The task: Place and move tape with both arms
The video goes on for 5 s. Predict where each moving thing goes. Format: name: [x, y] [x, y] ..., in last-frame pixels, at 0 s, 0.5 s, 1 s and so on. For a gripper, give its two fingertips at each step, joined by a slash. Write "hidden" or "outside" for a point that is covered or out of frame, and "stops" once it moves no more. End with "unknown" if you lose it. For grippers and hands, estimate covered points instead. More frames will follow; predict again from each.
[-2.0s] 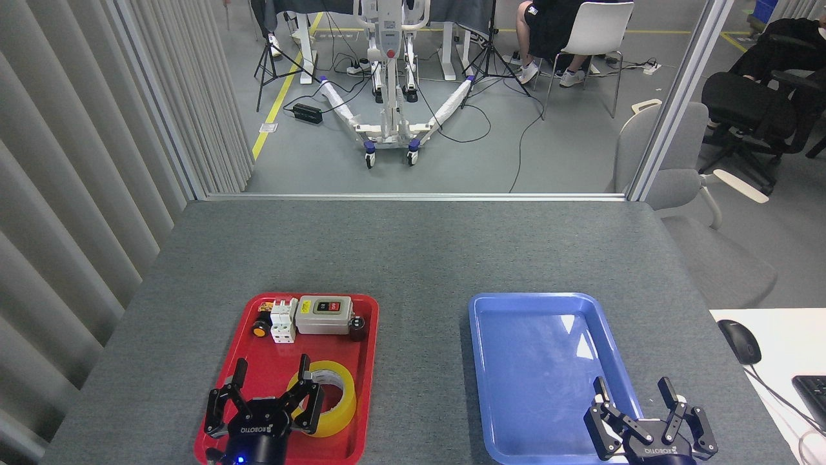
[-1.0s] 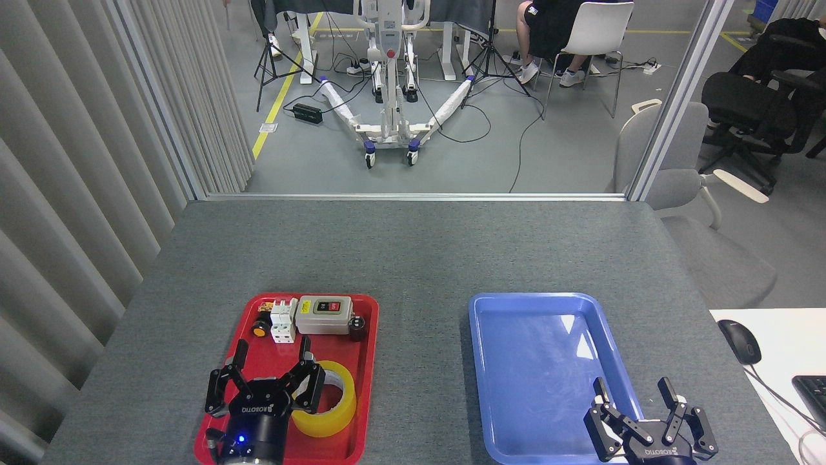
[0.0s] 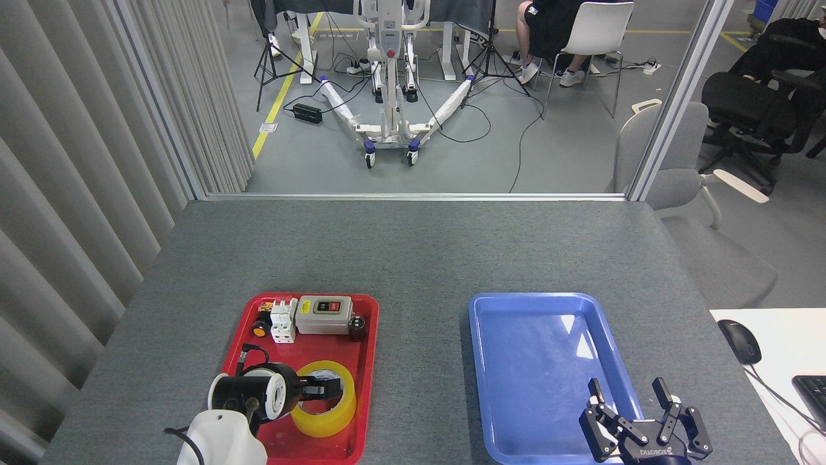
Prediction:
yellow tape roll: [323, 398] [323, 398] [323, 398] [318, 396] [366, 378] [424, 444] [445, 460] [445, 461] [441, 461] stops
robot's left gripper: [275, 383]/[326, 382] [272, 397]/[323, 396] [288, 395]/[302, 395] [288, 390]/[288, 390] [366, 382]/[366, 382] outside outside outside outside outside outside
robot's right gripper: [654, 378]/[594, 380] [655, 379]/[595, 381] [654, 378]/[594, 380] [645, 376]/[586, 379] [645, 376]/[586, 378] [642, 376]/[583, 379] [560, 365]/[515, 401] [572, 346]/[547, 401] [562, 350]/[539, 405] [572, 368]/[553, 412] [569, 392]/[553, 423]

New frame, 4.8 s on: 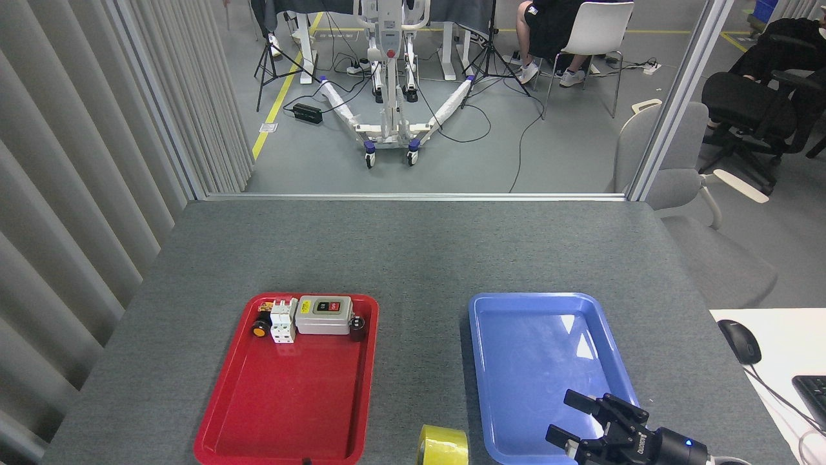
yellow tape roll: [441, 456] [439, 451] [435, 448] [431, 447] [427, 447] [417, 445] [400, 441] stops
robot's left gripper: outside outside [440, 462]/[440, 462] [437, 461]/[437, 461] [432, 460]/[432, 460] outside [423, 456]/[423, 456] [423, 459]/[423, 459] [422, 460]/[422, 457] outside [391, 457]/[390, 454]
robot's right gripper: [565, 396]/[549, 430] [558, 391]/[541, 417] [525, 417]/[506, 441] [496, 425]/[475, 456] [452, 414]/[431, 446] [428, 414]/[413, 436] [408, 414]/[395, 432] [399, 418]/[389, 433] stops

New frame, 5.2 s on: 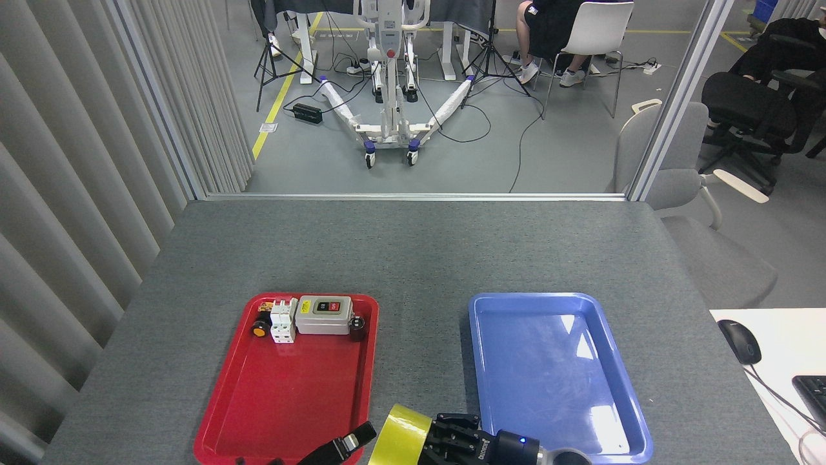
yellow tape roll: [398, 442] [476, 434] [580, 405] [579, 347] [562, 333] [556, 346] [557, 352] [558, 354] [550, 360] stops
robot's left gripper: [369, 431]/[372, 425] [282, 362]/[321, 359] [259, 353]/[317, 359] [272, 361]/[329, 366] [283, 357]/[339, 364] [283, 357]/[339, 365] [283, 356]/[339, 363] [282, 359]/[339, 366] [282, 358]/[338, 365] [278, 343]/[336, 347] [278, 347]/[335, 347]
robot's right gripper: [402, 423]/[394, 435] [479, 411]/[473, 419] [582, 379]/[577, 384] [591, 335]/[591, 335] [574, 332]/[574, 332] [574, 362]/[574, 362] [577, 361]/[572, 359] [585, 361]/[569, 357] [586, 358]/[564, 353] [597, 333]/[554, 329] [632, 291]/[577, 295]

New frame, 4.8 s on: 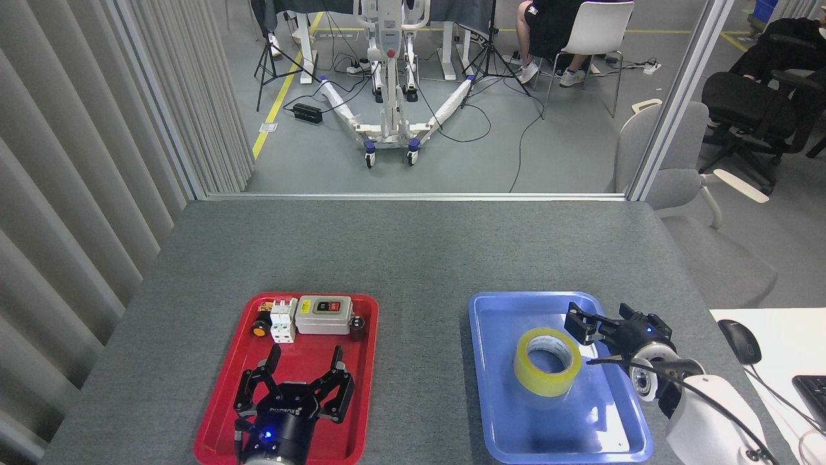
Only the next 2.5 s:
robot's right gripper: [622, 305]/[574, 306] [634, 284]/[573, 292] [666, 343]/[609, 345] [673, 361]/[613, 361] [672, 363]/[613, 362] [668, 380]/[610, 381]

